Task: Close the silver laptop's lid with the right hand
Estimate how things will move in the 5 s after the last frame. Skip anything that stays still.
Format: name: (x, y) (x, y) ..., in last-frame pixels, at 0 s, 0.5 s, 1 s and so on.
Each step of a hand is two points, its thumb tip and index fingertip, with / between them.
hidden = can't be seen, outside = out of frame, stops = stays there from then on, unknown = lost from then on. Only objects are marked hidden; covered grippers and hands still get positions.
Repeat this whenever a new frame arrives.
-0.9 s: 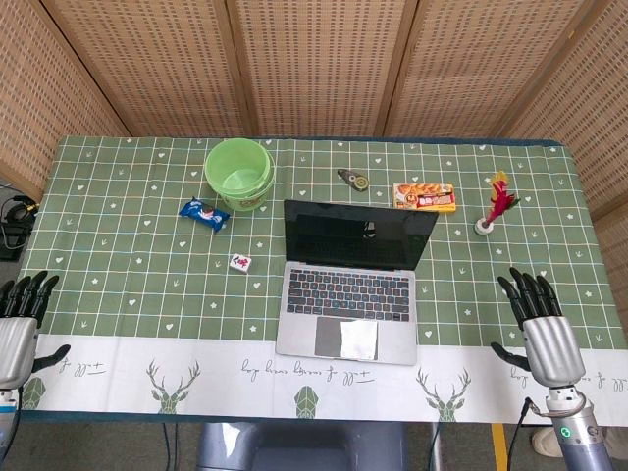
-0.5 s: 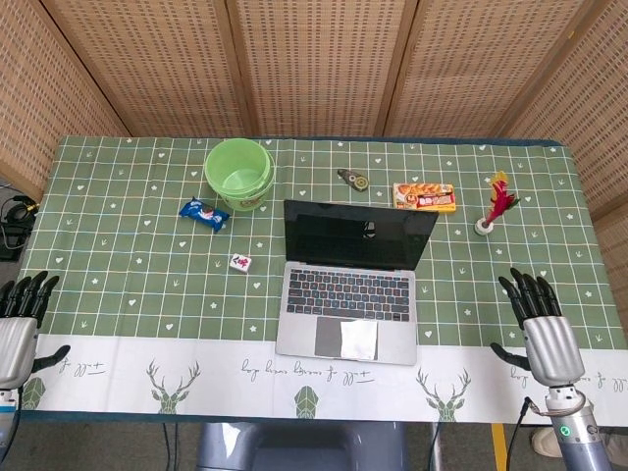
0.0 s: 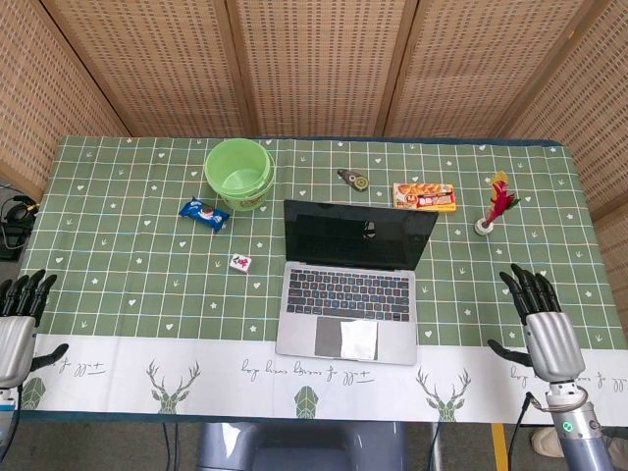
silver laptop: (352, 280) (352, 280) (352, 280) (352, 280) (352, 280) (351, 283) (350, 288) (349, 295) (348, 302) (344, 313) (343, 320)
right robot hand: (490, 341)/(501, 274) (459, 308)/(484, 244) (437, 263)/(458, 211) (425, 253)/(446, 205) (420, 248)/(432, 210) (417, 246)/(419, 214) (417, 250)/(415, 223) (419, 261)/(415, 236) (419, 276)/(416, 250) (410, 296)/(403, 269) (403, 317)/(392, 288)

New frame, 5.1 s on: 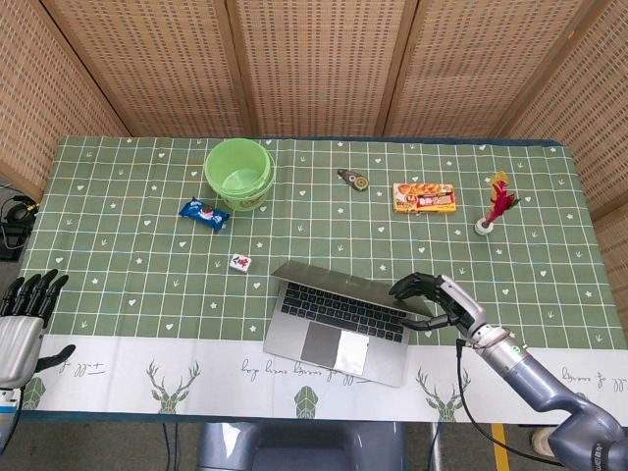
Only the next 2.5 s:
right robot hand: (401, 321)/(390, 292) (395, 336)/(383, 309) (384, 353)/(372, 328) (371, 371)/(359, 347) (364, 378)/(354, 355) (372, 370)/(359, 327)

